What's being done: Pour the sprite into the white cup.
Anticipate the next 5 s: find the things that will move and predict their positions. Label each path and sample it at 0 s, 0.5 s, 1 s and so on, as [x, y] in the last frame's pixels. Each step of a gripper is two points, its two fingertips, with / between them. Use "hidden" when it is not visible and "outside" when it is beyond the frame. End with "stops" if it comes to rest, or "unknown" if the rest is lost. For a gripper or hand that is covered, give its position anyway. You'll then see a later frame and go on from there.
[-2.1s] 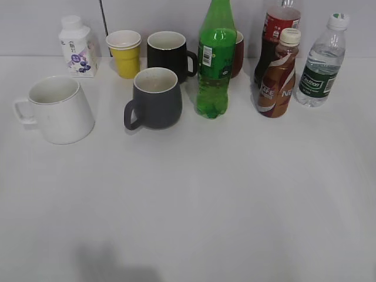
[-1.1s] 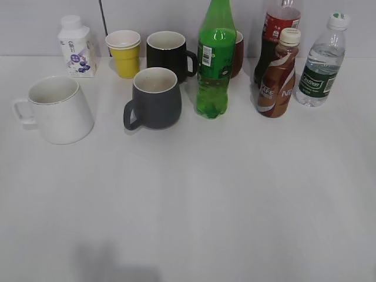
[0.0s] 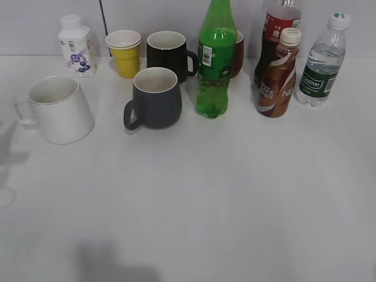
white mug: [58, 110] [58, 110] [57, 111] [45, 82] [39, 55] [43, 58] [49, 69] [80, 96] [100, 116] [106, 121] [109, 123]
green Sprite bottle: [216, 57] [216, 57] [216, 57] [216, 57] [216, 57] [216, 57] [216, 56] [215, 42] [185, 18] [177, 29] [173, 27]
robot's left gripper: outside [3, 123]/[17, 123] [27, 101]/[31, 102] [6, 63]/[9, 63] [4, 22]/[7, 22] [10, 21]/[12, 23] [15, 27]/[18, 28] [63, 61]/[65, 62] [83, 78]/[86, 79] [88, 85]/[91, 86] [89, 85]/[91, 86]
robot's right gripper: outside outside outside outside outside [242, 69]/[274, 59] [202, 62]/[231, 55] [199, 57]/[216, 49] [164, 32]/[173, 2] [165, 38]/[161, 4] [170, 30]/outside

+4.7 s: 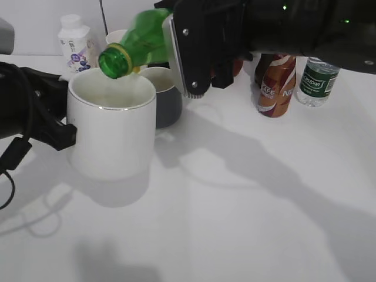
white mug: [109, 123] [109, 123] [109, 124] [110, 121] [99, 103] [55, 58] [63, 85] [65, 102] [67, 107] stops
green Sprite bottle: [173, 33] [173, 23] [173, 18] [177, 25] [175, 21] [203, 28] [218, 49] [219, 46] [218, 44] [229, 46] [238, 52]
robot's left gripper: [89, 85]/[91, 86] [88, 86]/[91, 87] [88, 86]/[91, 87] [89, 81]/[92, 83] [78, 68]/[80, 69] [20, 33]/[22, 34] [32, 69]/[34, 69] [38, 89]/[40, 89] [32, 100]/[43, 101] [19, 109]/[32, 111] [6, 103]/[21, 106]
robot's right gripper: [167, 36]/[160, 3] [168, 22]/outside [168, 16]/outside [173, 27]/outside [164, 43]/[175, 14] [182, 9]/outside [193, 56]/[214, 47] [194, 52]/[215, 43] [192, 50]/[213, 41] [193, 51]/[214, 42] [220, 55]/[240, 49]

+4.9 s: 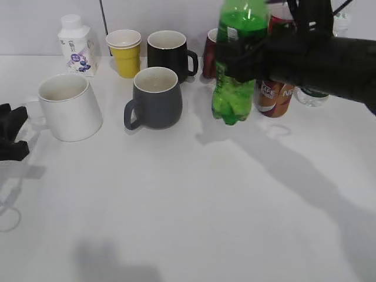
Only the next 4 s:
green Sprite bottle: [240, 47] [232, 69] [227, 70] stops
robot's left gripper: [10, 110]/[24, 112] outside/[11, 80] outside outside outside stops
robot's right gripper: [218, 49]/[238, 43] [211, 76]/[229, 68] [202, 69]/[230, 57] outside outside outside outside stops

